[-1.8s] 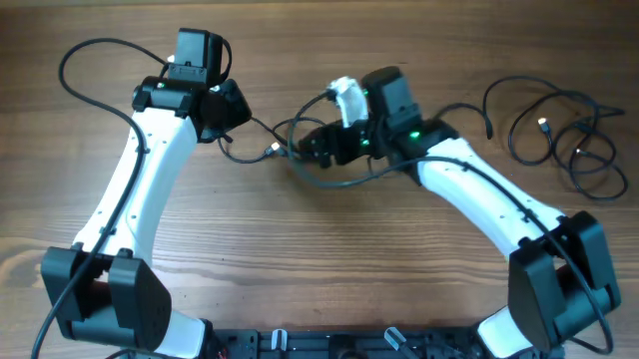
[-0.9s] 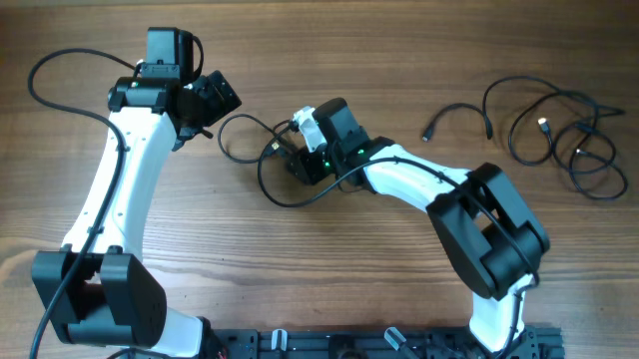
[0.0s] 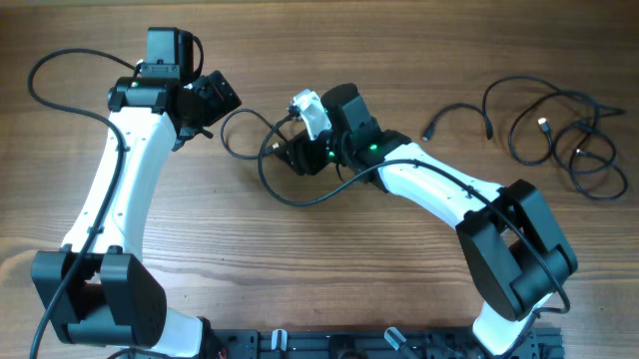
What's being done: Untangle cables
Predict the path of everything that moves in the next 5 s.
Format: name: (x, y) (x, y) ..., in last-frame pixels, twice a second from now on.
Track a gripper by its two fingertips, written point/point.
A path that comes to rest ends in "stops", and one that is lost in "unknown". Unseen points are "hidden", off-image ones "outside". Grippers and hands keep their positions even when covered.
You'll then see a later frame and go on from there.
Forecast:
short black cable: (276, 138) (276, 138) (281, 130) (307, 77) (400, 81) (447, 106) (450, 117) stops
robot's right gripper: (277, 154)/(296, 140) (290, 157)/(297, 152) (290, 146)/(291, 146) (331, 106)/(332, 106) (401, 85)/(401, 85) (463, 102)/(464, 102) (450, 108)/(499, 97) (435, 99)/(483, 92) stops

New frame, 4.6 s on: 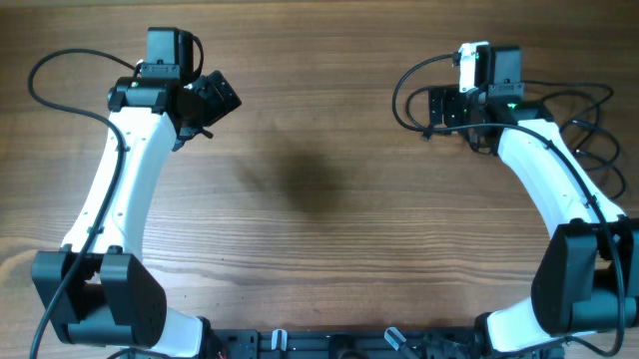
robot's right gripper: (434, 99)/(482, 93) (434, 99)/(482, 93) (434, 99)/(482, 93) (434, 99)/(482, 93) (462, 63)/(522, 55) (498, 60)/(574, 52) (481, 129)/(548, 123) (470, 217)/(530, 209) (486, 180)/(557, 176) (469, 180)/(526, 180) (466, 183)/(522, 182)

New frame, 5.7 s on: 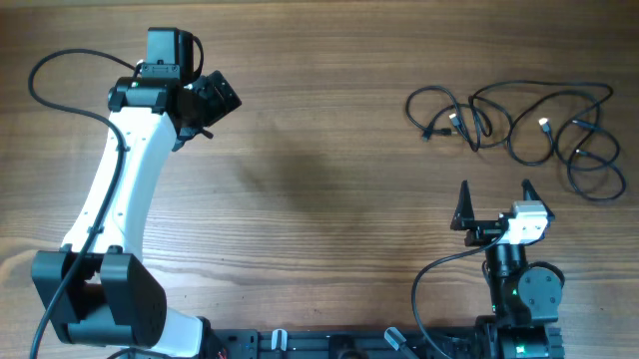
robot's left gripper: (187, 129)/(228, 101) (187, 129)/(228, 100) (175, 124)/(217, 94) (194, 188)/(230, 165) (194, 223)/(231, 203) (178, 202)/(223, 191) (175, 191)/(227, 191) stops

